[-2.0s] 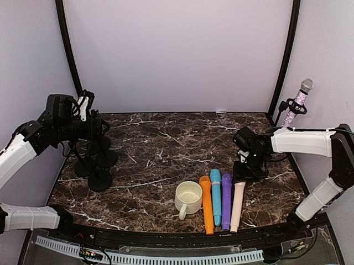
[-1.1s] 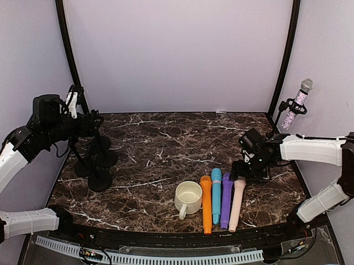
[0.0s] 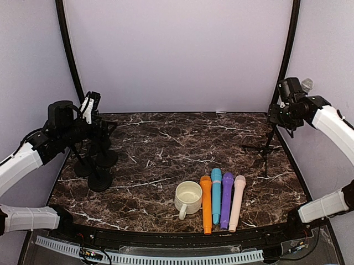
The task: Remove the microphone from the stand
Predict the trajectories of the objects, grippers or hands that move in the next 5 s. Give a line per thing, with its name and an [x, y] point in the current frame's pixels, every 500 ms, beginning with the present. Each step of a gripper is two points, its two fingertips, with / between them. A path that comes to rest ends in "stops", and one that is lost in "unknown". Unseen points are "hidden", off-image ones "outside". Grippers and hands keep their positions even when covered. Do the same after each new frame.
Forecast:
glittery microphone: [297, 104] [297, 104] [297, 104] [294, 101] [274, 89] [239, 80] [210, 82] [198, 85] [194, 87] stops
black tripod microphone stand: [273, 134] [273, 134] [273, 134] [271, 132] [252, 125] [220, 120] [199, 125] [193, 128] stops
robot's right gripper: [269, 117]/[284, 122] [271, 111]/[282, 115] [273, 116]/[281, 118] [275, 115]/[277, 116] [262, 106]/[264, 106] [221, 105]/[223, 105] [199, 108]/[201, 107] [191, 112]/[193, 111] [186, 109]/[200, 104] [203, 120]/[217, 124] [191, 134]/[201, 141]

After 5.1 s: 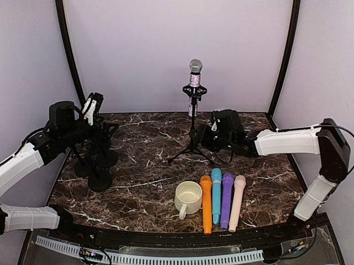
robot's right gripper: [190, 134]/[199, 140] [188, 133]/[194, 137] [190, 133]/[193, 135] [192, 133]/[196, 135] [189, 133]/[193, 134] [193, 134]/[198, 134] [196, 136]/[200, 134] [190, 128]/[209, 122] [197, 138]/[210, 140] [198, 134]/[207, 140] [197, 134]/[202, 138]

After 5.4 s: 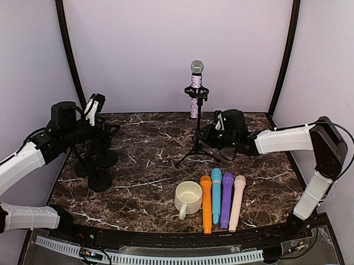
glittery microphone: [196, 88] [192, 89] [181, 91] [176, 92] [172, 93] [184, 105] [195, 117] stops
black tripod microphone stand: [197, 131] [193, 131] [182, 134] [179, 134] [179, 134] [185, 137] [191, 140] stops
robot's left gripper: [106, 120]/[119, 127] [106, 120]/[120, 127] [106, 120]/[120, 127] [106, 120]/[120, 127] [106, 120]/[120, 127] [108, 120]/[121, 128] [109, 120]/[122, 128] [138, 122]/[151, 130] [177, 121]/[191, 127] [183, 128]/[197, 132] [186, 129]/[194, 131]
robot's right gripper: [197, 134]/[200, 136] [195, 134]/[198, 136] [179, 141]/[183, 142] [171, 143]/[175, 144] [180, 138]/[190, 137] [191, 130]/[208, 129] [196, 126]/[215, 129] [197, 92]/[217, 96] [189, 103]/[206, 103] [190, 104]/[202, 103] [190, 105]/[200, 104]

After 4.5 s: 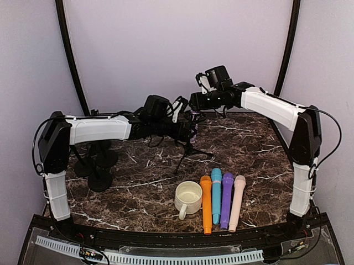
glittery microphone: [195, 117] [194, 117] [195, 116] [199, 113] [204, 109] [206, 108] [210, 110] [212, 106] [213, 100] [223, 98] [240, 100]
black tripod microphone stand: [191, 140] [191, 140] [191, 139] [194, 137] [198, 136] [200, 135] [202, 136] [201, 139] [200, 139] [191, 136] [173, 129]
robot's left gripper: [183, 128]/[197, 132] [186, 129]/[194, 131] [187, 128]/[191, 130] [190, 126]/[194, 128] [192, 124]/[196, 126] [193, 123]/[197, 125] [197, 124]/[201, 126] [196, 130]/[200, 133] [194, 129]/[198, 132] [190, 128]/[194, 130] [170, 119]/[174, 121]
robot's right gripper: [190, 104]/[202, 103] [190, 105]/[200, 104] [191, 104]/[201, 103] [197, 100]/[207, 100] [202, 98]/[212, 97] [204, 96]/[214, 96] [209, 97]/[220, 98] [211, 94]/[222, 95] [212, 86]/[224, 88] [233, 58]/[245, 62] [243, 75]/[256, 78]

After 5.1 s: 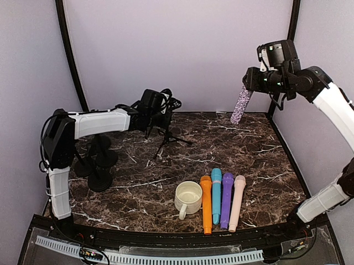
glittery microphone: [243, 100] [253, 115] [259, 131] [264, 149] [256, 175] [250, 190] [248, 197] stops
black tripod microphone stand: [169, 128] [142, 124] [128, 123] stops
robot's left gripper: [163, 118]/[167, 119] [132, 115]/[136, 115] [115, 112]/[126, 114] [111, 109]/[127, 113] [93, 97]/[111, 99] [75, 108]/[94, 110] [71, 114]/[90, 115] [71, 121]/[89, 121] [78, 119]/[98, 119] [54, 121]/[71, 114] [49, 131]/[66, 124]
robot's right gripper: [244, 80]/[256, 82] [255, 95]/[267, 97] [259, 110]/[271, 112] [264, 130]/[276, 132] [257, 160]/[268, 162] [248, 167]/[258, 170] [246, 178]/[255, 182] [243, 173]/[259, 180] [239, 144]/[258, 151] [252, 122]/[270, 130] [274, 120]/[291, 128]

